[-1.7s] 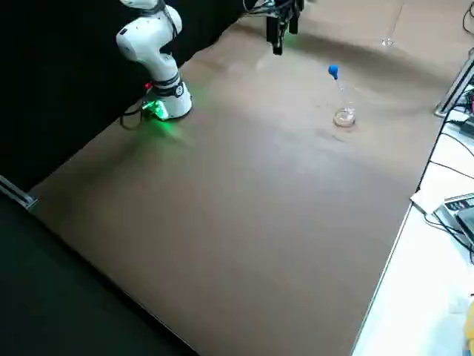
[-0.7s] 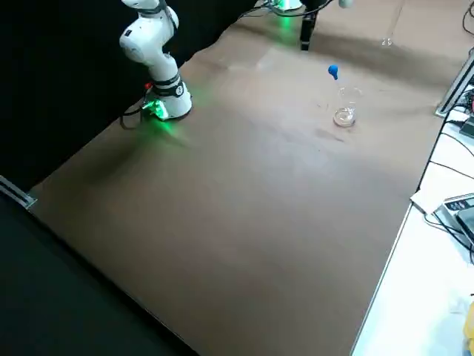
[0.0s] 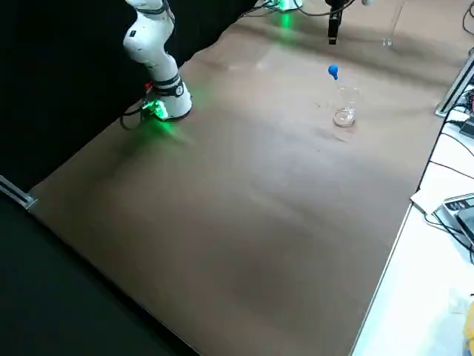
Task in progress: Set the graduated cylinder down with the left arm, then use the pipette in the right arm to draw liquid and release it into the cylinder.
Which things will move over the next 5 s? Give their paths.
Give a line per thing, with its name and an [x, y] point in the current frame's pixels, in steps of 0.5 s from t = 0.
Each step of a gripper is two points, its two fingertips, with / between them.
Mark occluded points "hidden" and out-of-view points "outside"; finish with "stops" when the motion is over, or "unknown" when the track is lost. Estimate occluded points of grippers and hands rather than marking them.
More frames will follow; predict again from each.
left gripper: [332, 44]/[337, 25] [331, 53]/[336, 37] [330, 63]/[336, 50] [330, 71]/[335, 60] [330, 72]/[335, 63] [330, 73]/[335, 66] [330, 73]/[335, 68] [332, 71]/[336, 67] stops
right gripper: outside outside outside [400, 7]/[421, 12] [394, 15]/[415, 19] [389, 22]/[409, 27] [384, 28]/[404, 32] [384, 30]/[401, 33] [386, 31]/[398, 33] stops

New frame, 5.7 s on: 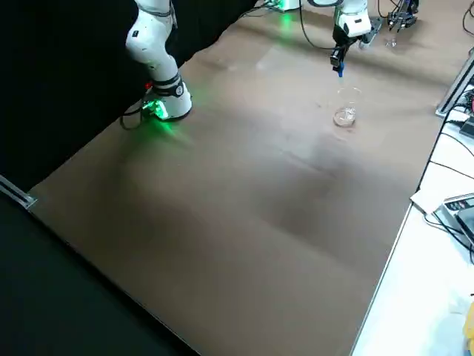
glass pipette with blue bulb: [343, 85] [346, 83] [346, 79] [345, 75] [345, 73] [345, 70] [346, 67] [347, 63] [348, 58] [350, 52] [351, 46]
clear graduated cylinder: [398, 22] [398, 22] [398, 22] [398, 22] [398, 22] [398, 22] [398, 22] [394, 27] [386, 36] [379, 44] [374, 48]
left gripper: [336, 70]/[341, 66] [340, 67]/[345, 64] [341, 63]/[346, 59] [340, 59]/[346, 55] [340, 57]/[346, 53] [341, 54]/[346, 50] [341, 51]/[346, 47] [342, 46]/[347, 42] [343, 40]/[349, 36] [345, 33]/[351, 29] [346, 27]/[352, 23]
right gripper: [390, 30]/[398, 32] [390, 30]/[398, 32] [390, 30]/[398, 32] [391, 30]/[399, 32] [391, 30]/[399, 31] [391, 29]/[399, 31] [390, 29]/[399, 31] [386, 34]/[394, 36] [378, 45]/[386, 47] [370, 53]/[378, 56] [365, 58]/[373, 61]

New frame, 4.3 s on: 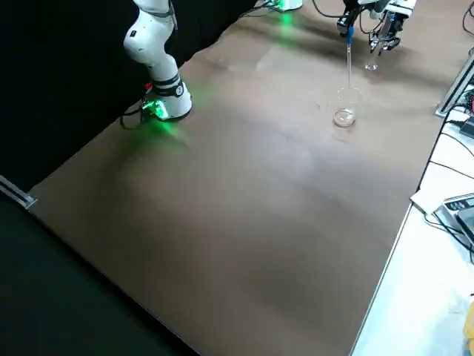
glass pipette with blue bulb: [350, 54] [351, 48] [352, 42] [353, 36] [354, 26] [356, 17] [358, 12] [360, 7] [365, 3] [372, 1] [373, 1]
clear graduated cylinder: [381, 42] [375, 47] [370, 51] [366, 54] stops
left gripper: [344, 36]/[350, 31] [345, 29]/[351, 25] [347, 23]/[352, 18] [347, 18]/[353, 13] outside outside outside outside outside outside outside
right gripper: [372, 52]/[380, 55] [367, 56]/[375, 59] [362, 60]/[370, 63] [358, 63]/[368, 66] [360, 60]/[377, 64] [363, 55]/[387, 61] [379, 31]/[403, 37] [395, 8]/[420, 13] outside outside outside

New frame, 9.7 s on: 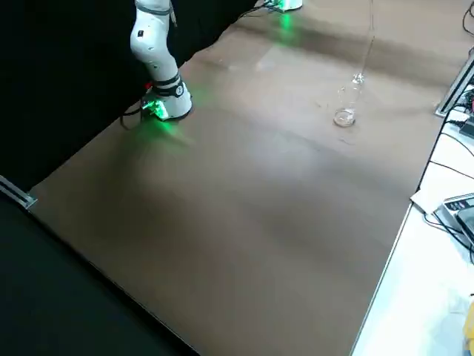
glass pipette with blue bulb: [371, 2] [371, 3] [371, 4] [371, 4] [371, 4] [375, 3] [378, 2] [376, 9] [365, 31] [360, 45] [357, 56]
left gripper: outside outside outside outside outside outside outside outside [359, 16]/[367, 13] [357, 27]/[364, 23] [354, 42]/[360, 37]

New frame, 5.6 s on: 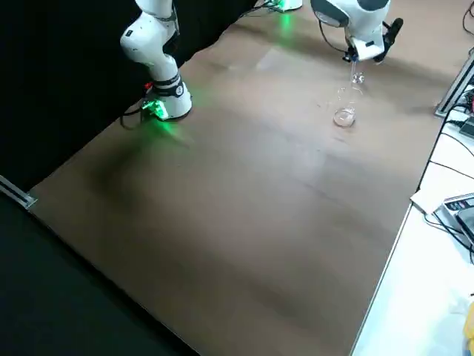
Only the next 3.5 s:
glass pipette with blue bulb: [353, 70] [351, 82] [349, 88] [347, 92] [344, 98] stops
left gripper: [350, 59]/[356, 54] [348, 70]/[354, 65] [346, 75]/[355, 67] [345, 77]/[355, 65] [345, 80]/[355, 62] [341, 77]/[351, 56] [333, 66]/[342, 45] [324, 55]/[333, 35]

